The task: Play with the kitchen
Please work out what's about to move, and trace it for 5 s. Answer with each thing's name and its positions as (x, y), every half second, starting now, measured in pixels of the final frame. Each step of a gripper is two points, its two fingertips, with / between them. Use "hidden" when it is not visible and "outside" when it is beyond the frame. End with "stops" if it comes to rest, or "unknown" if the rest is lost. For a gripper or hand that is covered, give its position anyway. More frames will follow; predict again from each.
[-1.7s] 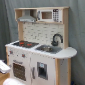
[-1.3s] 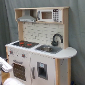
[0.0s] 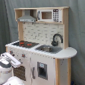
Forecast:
white robot gripper: (14, 55)/(20, 60) (14, 54)/(21, 59) (17, 54)/(23, 59) (19, 54)/(25, 59) (20, 53)/(26, 58) (21, 52)/(27, 58) (21, 53)/(26, 57) (22, 54)/(25, 56) (22, 54)/(25, 56) (22, 55)/(25, 55) (22, 55)/(25, 55)

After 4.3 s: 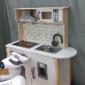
white robot gripper: (22, 55)/(25, 55) (22, 55)/(25, 55) (22, 55)/(25, 55) (21, 55)/(26, 55) (19, 55)/(25, 56) (17, 55)/(24, 58) (14, 54)/(21, 57) (10, 53)/(17, 56) (5, 53)/(13, 57) (7, 54)/(13, 60) (8, 55)/(14, 62)

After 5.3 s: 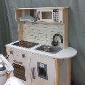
white robot gripper: (8, 56)/(14, 64) (9, 57)/(14, 66) (10, 58)/(15, 67) (11, 59)/(16, 68) (13, 58)/(16, 68) (15, 58)/(17, 68) (17, 59)/(17, 68) (18, 59)/(19, 68) (20, 59)/(20, 68) (21, 60)/(20, 68) (21, 60)/(21, 67)

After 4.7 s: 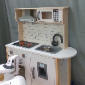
white oven door with window and gray handle: (19, 72) (19, 72) (18, 73) (16, 74) (15, 74) (13, 74) (11, 75) (10, 75) stops
white robot gripper: (21, 60)/(21, 68) (21, 61)/(20, 66) (19, 63)/(19, 65) (16, 64)/(16, 66) (14, 65)/(14, 67) (12, 65)/(12, 67) (9, 66)/(9, 67) (8, 65)/(8, 70) (8, 65)/(8, 71) (5, 61)/(5, 70) (1, 57)/(2, 67)

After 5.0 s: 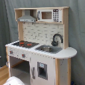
white robot gripper: (1, 57)/(2, 67) (1, 53)/(2, 63) (0, 50)/(2, 60) (1, 48)/(3, 59) (2, 47)/(4, 58) (3, 45)/(5, 56) (4, 44)/(6, 55) (5, 45)/(7, 55) (8, 48)/(10, 57) (11, 52)/(12, 60) (13, 56)/(13, 63)

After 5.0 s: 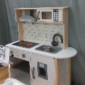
white robot gripper: (13, 56)/(13, 63) (15, 57)/(15, 64) (17, 58)/(18, 65) (18, 59)/(18, 65) (18, 59)/(18, 66) (18, 59)/(18, 66) (18, 59)/(19, 67) (18, 60)/(19, 67) (19, 60)/(19, 67) stops

